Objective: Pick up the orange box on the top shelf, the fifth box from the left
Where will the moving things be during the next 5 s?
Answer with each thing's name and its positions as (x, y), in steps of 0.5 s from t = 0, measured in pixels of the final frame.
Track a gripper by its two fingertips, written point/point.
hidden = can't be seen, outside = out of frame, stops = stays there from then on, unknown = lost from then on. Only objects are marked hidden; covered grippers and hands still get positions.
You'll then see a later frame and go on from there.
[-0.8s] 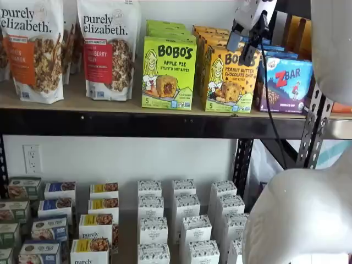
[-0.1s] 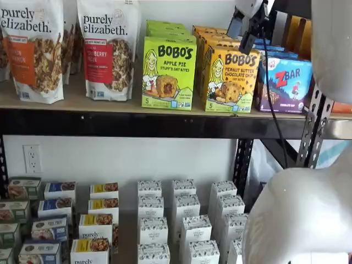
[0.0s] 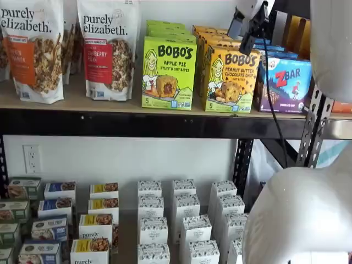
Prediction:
robot gripper: (232, 38)/(245, 54) (234, 39)/(245, 56) (233, 42)/(243, 60) (231, 47)/(241, 64) (230, 50)/(240, 68) (229, 53)/(238, 71) (229, 54)/(238, 72) (230, 58)/(236, 72) (231, 61)/(235, 72) stops

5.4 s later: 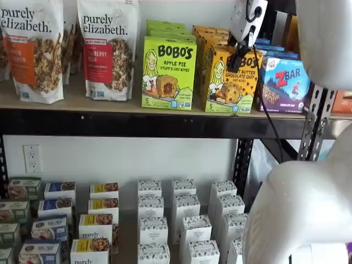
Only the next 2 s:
orange Bobo's peanut butter chocolate chip box: (231, 79) (235, 79) (241, 78) (248, 80) (253, 82)
robot gripper: (231, 61)/(234, 71) (234, 60)/(237, 70) (238, 58)/(242, 69) (245, 58)/(249, 69) (249, 61)/(254, 72)

